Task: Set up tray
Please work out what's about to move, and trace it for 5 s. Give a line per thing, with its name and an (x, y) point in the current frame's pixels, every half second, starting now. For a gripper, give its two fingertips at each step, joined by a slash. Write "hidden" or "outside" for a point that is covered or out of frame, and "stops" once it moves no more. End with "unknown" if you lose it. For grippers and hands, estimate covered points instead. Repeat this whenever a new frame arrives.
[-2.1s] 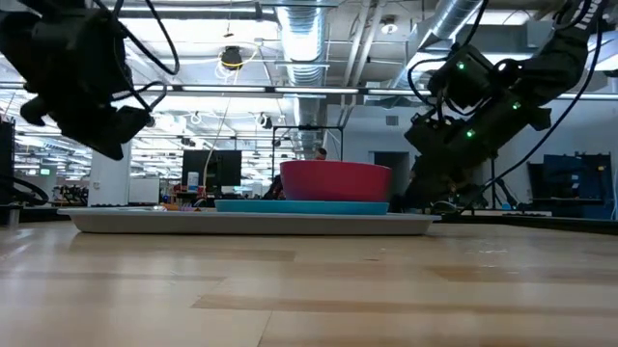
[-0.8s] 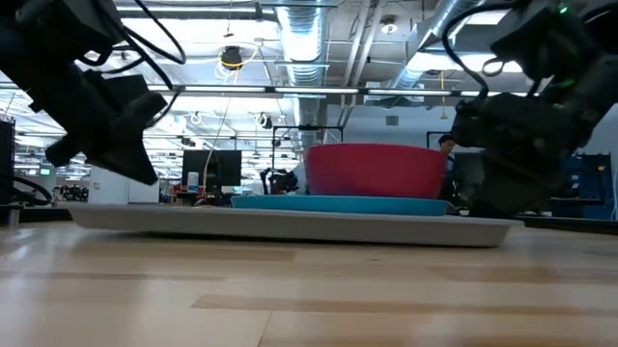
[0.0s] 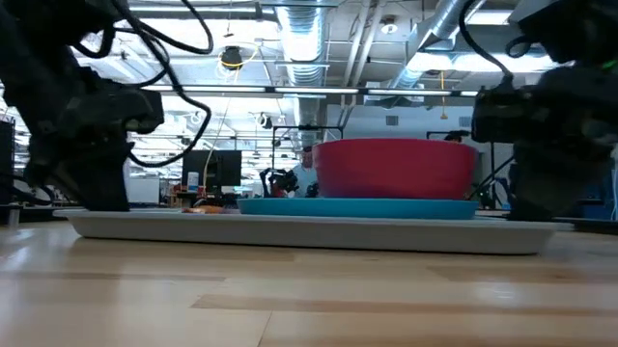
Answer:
grey tray: (309, 227) (333, 229) (338, 231) (358, 235) stops
teal plate: (358, 208) (380, 209) (386, 210) (410, 211) (413, 210) (409, 210) stops
pink bowl: (395, 173) (420, 172) (431, 170) (463, 165) (467, 168) (451, 170) (434, 170) (429, 170) (415, 170) (388, 172) (383, 172)
metal spoon: (192, 211) (207, 212) (197, 212) (200, 213) stops
orange utensil: (211, 210) (225, 210) (219, 211) stops
purple fork: (229, 210) (243, 210) stops
robot's left gripper: (122, 230)/(122, 230) (148, 214)/(148, 214) (146, 227)/(146, 227) (111, 199)/(111, 199) (173, 167)/(173, 167) (225, 135)/(225, 135) (231, 139)/(231, 139) (221, 140)/(221, 140) (224, 135)/(224, 135) (221, 136)/(221, 136) (182, 69)/(182, 69)
robot's right gripper: (521, 252)/(521, 252) (546, 256)/(546, 256) (566, 259)/(566, 259) (609, 267)/(609, 267) (583, 245)/(583, 245) (529, 189)/(529, 189) (481, 193)/(481, 193) (567, 146)/(567, 146) (529, 190)/(529, 190) (459, 197)/(459, 197) (525, 74)/(525, 74)

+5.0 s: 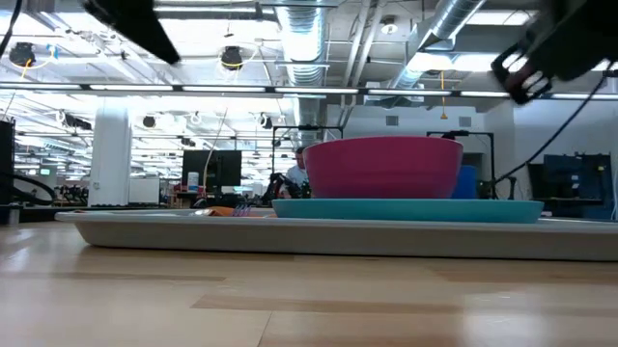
robot's left gripper: (182, 69)/(182, 69) (123, 51)/(123, 51) (109, 66)/(109, 66) (107, 75)/(107, 75) (97, 105)/(97, 105) (91, 116)/(91, 116) (98, 42)/(98, 42) outside outside outside (134, 41)/(134, 41)
robot's right gripper: (525, 74)/(525, 74) (552, 43)/(552, 43) (558, 30)/(558, 30) (526, 82)/(526, 82) stops

